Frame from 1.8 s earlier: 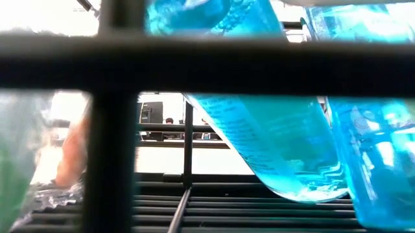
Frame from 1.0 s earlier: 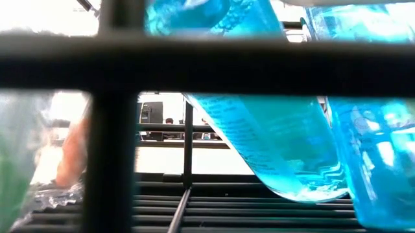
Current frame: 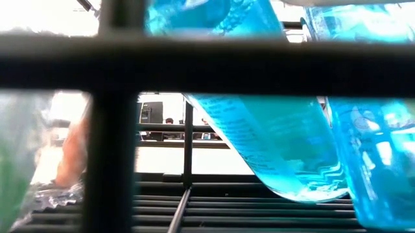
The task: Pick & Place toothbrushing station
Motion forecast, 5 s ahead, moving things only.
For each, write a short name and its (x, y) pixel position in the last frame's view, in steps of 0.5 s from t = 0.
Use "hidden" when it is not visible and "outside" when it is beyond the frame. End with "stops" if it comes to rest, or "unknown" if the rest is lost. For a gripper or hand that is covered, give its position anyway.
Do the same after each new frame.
black wire caddy with toiletries: (207, 123) (208, 123) (208, 123) (209, 123) (210, 124) (212, 124) (218, 129) (222, 132) stops

